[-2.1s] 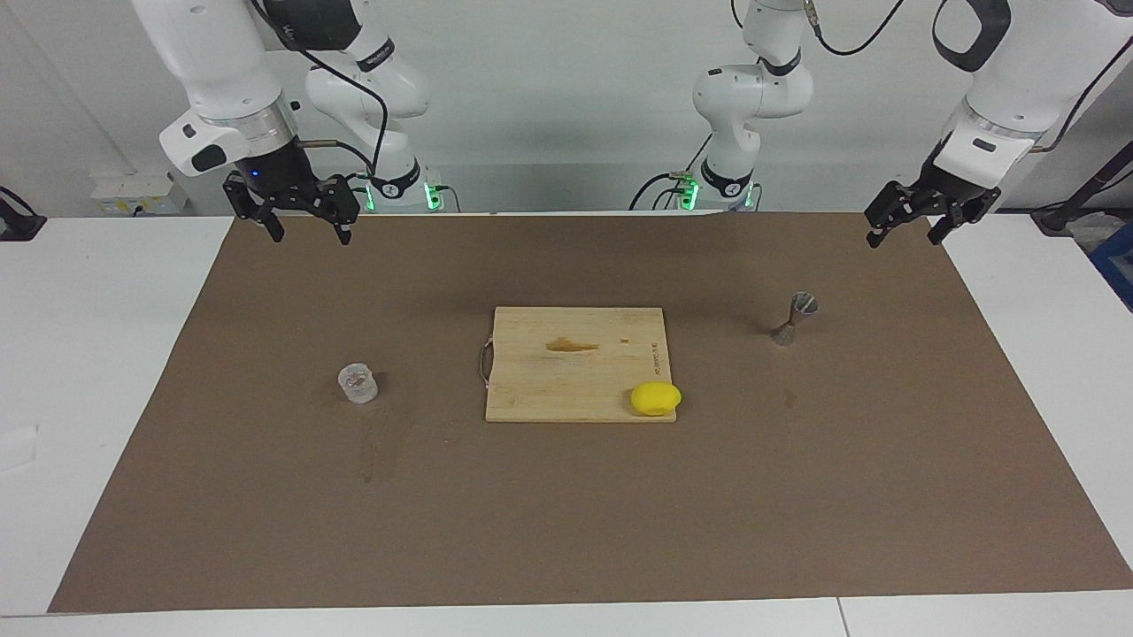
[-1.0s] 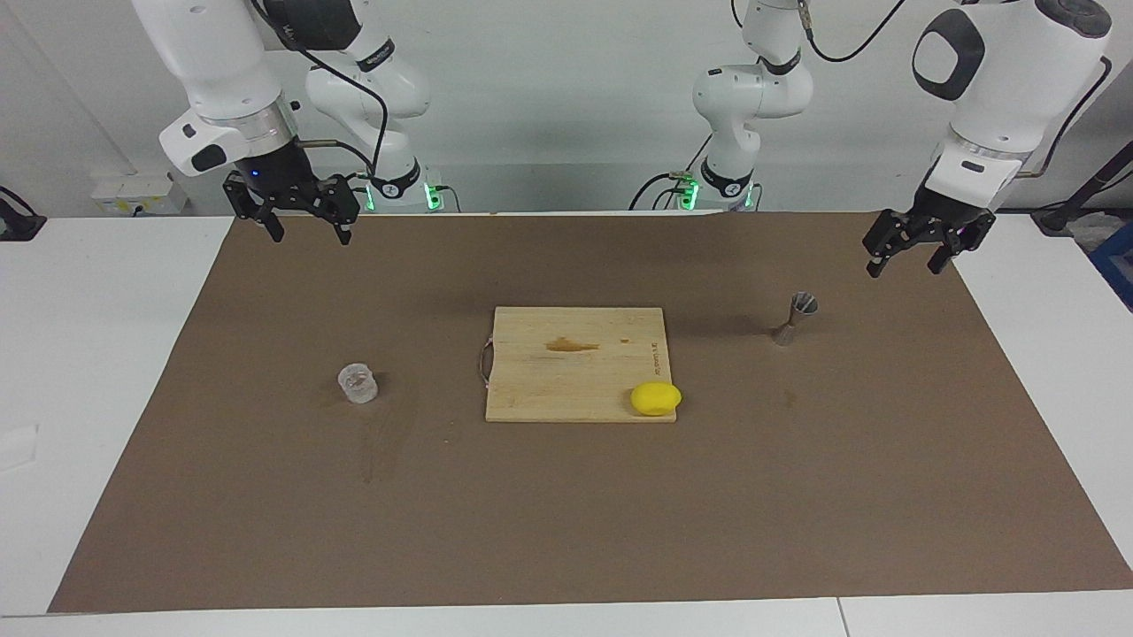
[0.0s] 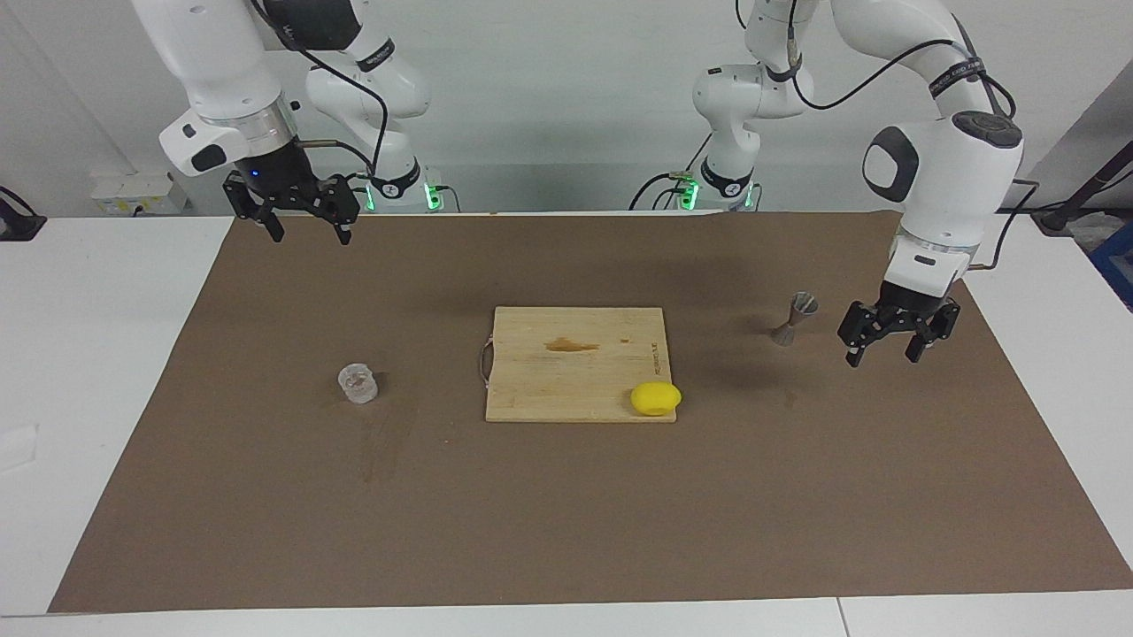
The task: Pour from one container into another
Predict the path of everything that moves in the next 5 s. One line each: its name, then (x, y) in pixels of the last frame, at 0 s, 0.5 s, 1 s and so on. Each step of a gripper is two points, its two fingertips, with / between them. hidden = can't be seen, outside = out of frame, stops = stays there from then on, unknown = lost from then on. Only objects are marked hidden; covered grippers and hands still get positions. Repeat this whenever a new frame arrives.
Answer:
robot's left gripper: (856, 362)/(911, 357) (845, 368)/(901, 364) (818, 356)/(873, 354) (747, 323)/(801, 328) (741, 311)/(794, 320) (795, 300)/(840, 334) (840, 292)/(877, 337) (833, 287)/(862, 334) (832, 293)/(855, 336) (814, 278)/(834, 318) (798, 279)/(816, 318)

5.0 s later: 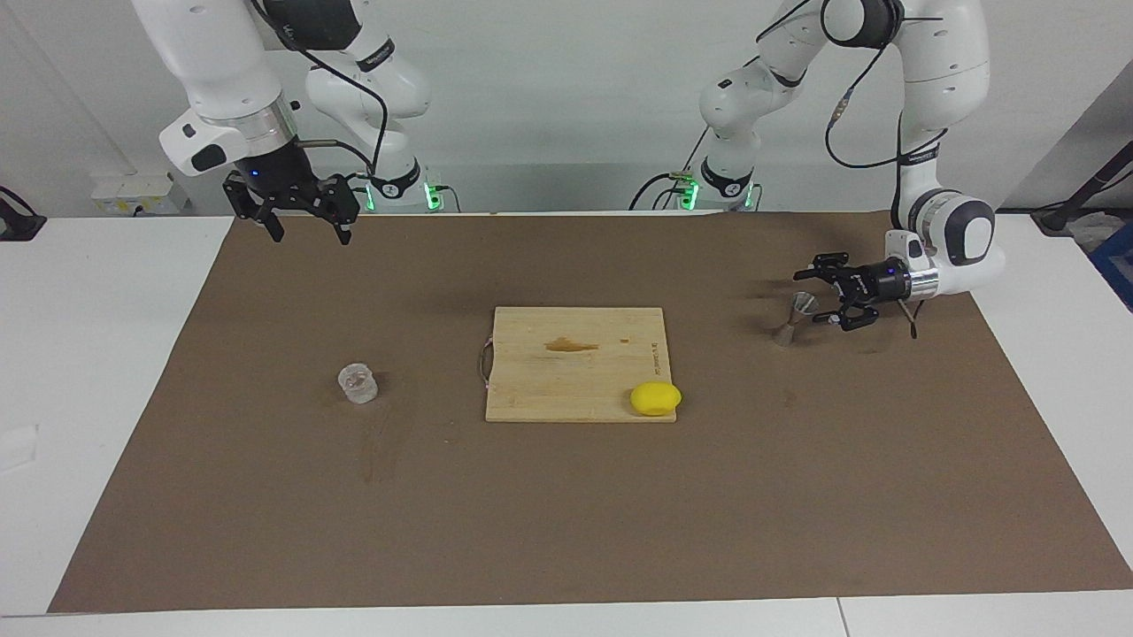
metal jigger: (795, 318) (794, 318) (793, 318) (785, 323) (737, 322) (677, 323) (617, 327) (563, 332) (532, 336) stops
robot's left gripper: (797, 279)/(815, 318) (794, 282)/(813, 318) (792, 292)/(805, 318) (790, 297)/(801, 318) (739, 297)/(745, 320) (682, 299)/(685, 324) (606, 307)/(610, 333) (547, 308)/(552, 334) (522, 312)/(528, 335) (520, 315)/(526, 337) (525, 313)/(535, 346)

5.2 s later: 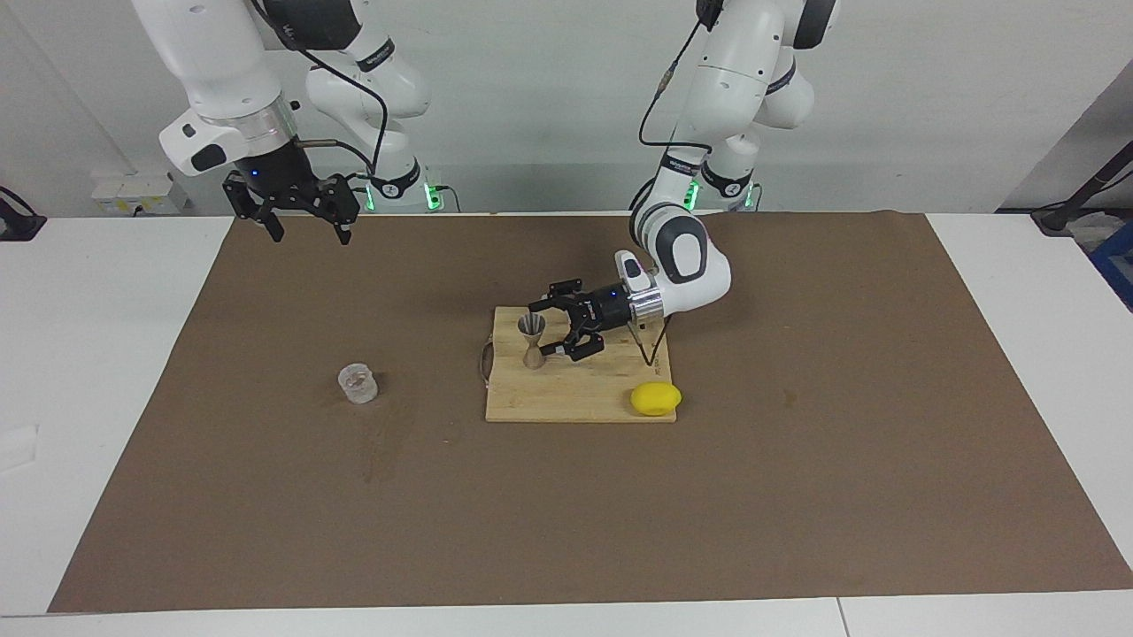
robot's left gripper: (530, 312)/(542, 352) (557, 324)/(570, 364) (603, 315)/(615, 352) (695, 301)/(701, 337) (808, 286)/(809, 321) (857, 277)/(855, 316) (873, 272)/(877, 316) (881, 268)/(893, 316) (902, 235)/(940, 283) (884, 204)/(940, 242) (879, 215)/(941, 232)
robot's right gripper: (282, 236)/(344, 239) (282, 236)/(344, 239) (282, 236)/(344, 239) (279, 229)/(342, 232) (269, 222)/(325, 226) (266, 238)/(327, 245) (264, 287)/(305, 313) (301, 351)/(311, 391) (319, 362)/(314, 405) (351, 364)/(342, 407) (367, 366)/(357, 410)

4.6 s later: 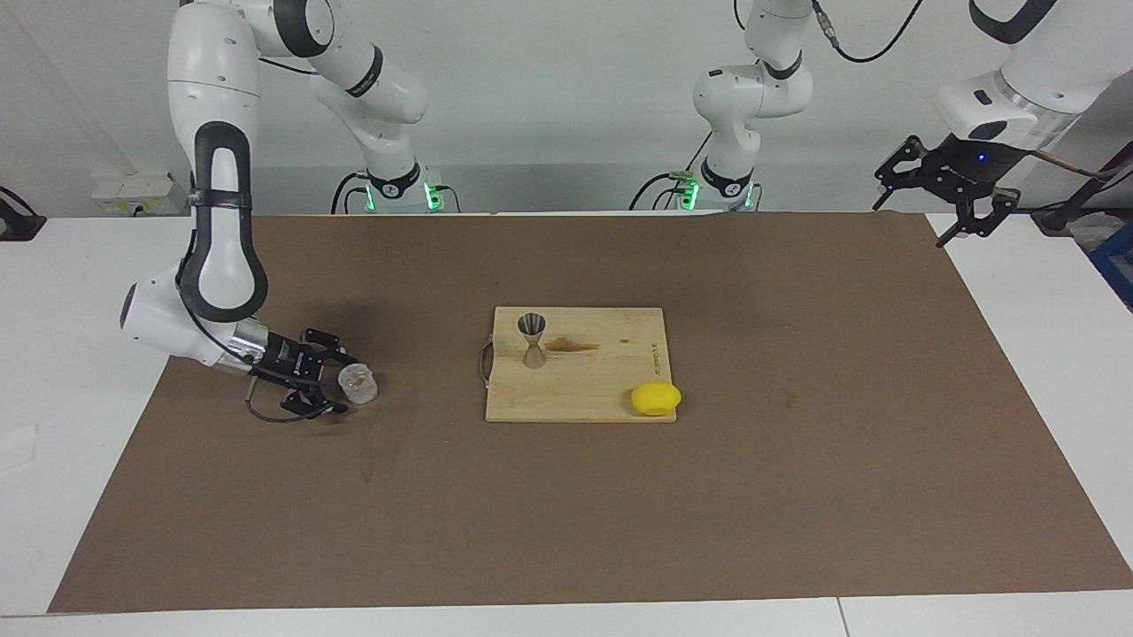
small clear glass: (358, 382) (358, 382) (360, 383) (363, 383) (388, 375) (438, 363) (472, 349) (503, 335) (506, 324) (499, 322) (495, 325)
robot's left gripper: (881, 207)/(941, 240) (879, 216)/(940, 230) (883, 223)/(940, 225) (890, 221)/(947, 218) (875, 234)/(935, 230) (868, 235)/(929, 232) (871, 231)/(932, 227) stops
robot's right gripper: (355, 366)/(346, 409) (367, 367)/(357, 410) (370, 370)/(361, 407) (377, 378)/(371, 401) (400, 369)/(394, 394) (461, 359)/(455, 384) (501, 347)/(496, 371) (505, 338)/(501, 362) (505, 325)/(503, 347) stops

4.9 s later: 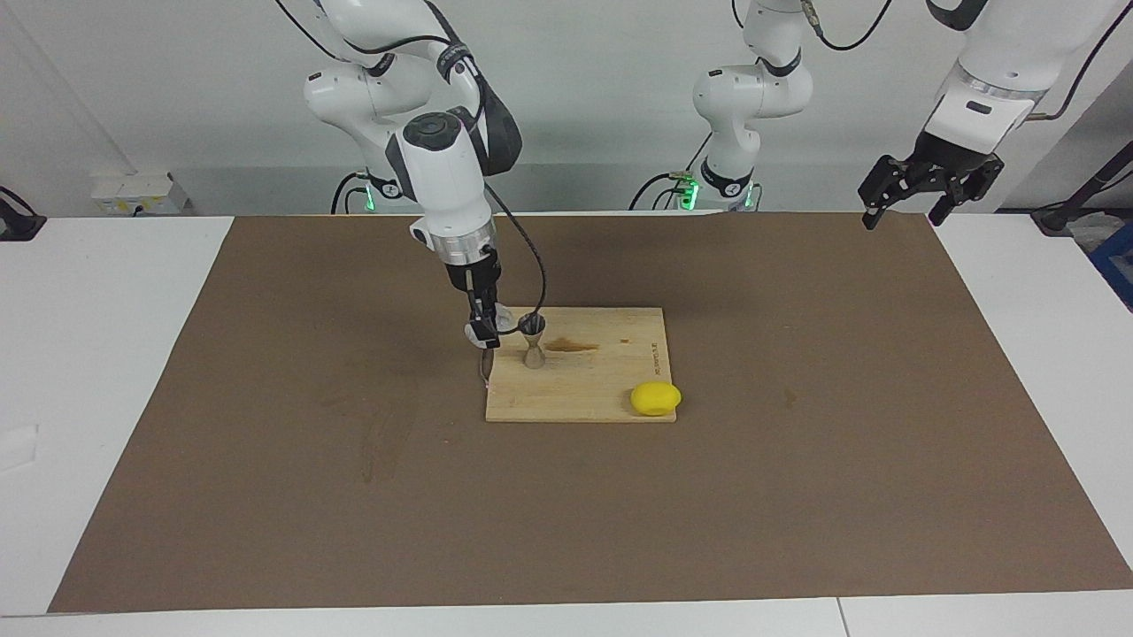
small clear glass: (492, 326) (504, 324) (508, 322) (506, 323) (505, 322) (499, 320) (472, 326) (410, 353) (377, 374) (363, 380) (355, 380)
robot's right gripper: (494, 326)/(494, 346) (509, 321)/(510, 340) (509, 321)/(513, 339) (505, 323)/(509, 341) (510, 321)/(510, 340) (510, 320)/(507, 341) (481, 328)/(475, 351) (416, 356)/(408, 380) (393, 372)/(386, 396) (377, 375)/(369, 398) (371, 376)/(363, 399)

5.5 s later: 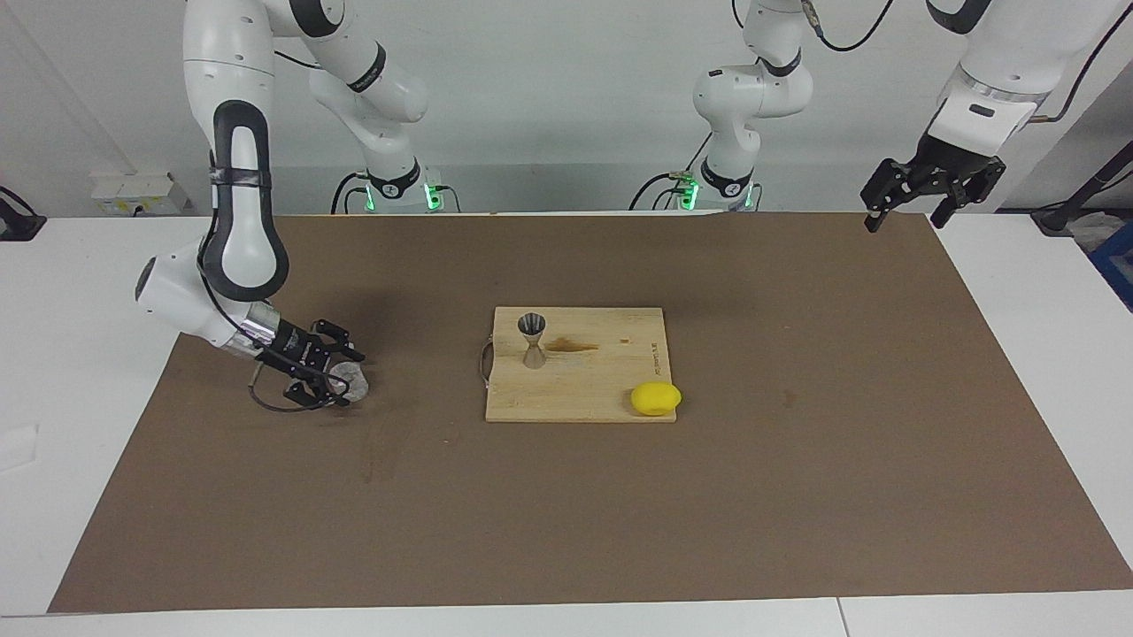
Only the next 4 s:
robot's right gripper: (361, 363)/(348, 402) (355, 354)/(341, 396) (365, 335)/(359, 376) (382, 329)/(399, 362) (369, 332)/(411, 350) (305, 296)/(364, 305) (267, 256)/(330, 265) (270, 247)/(333, 255) (279, 247)/(341, 253)

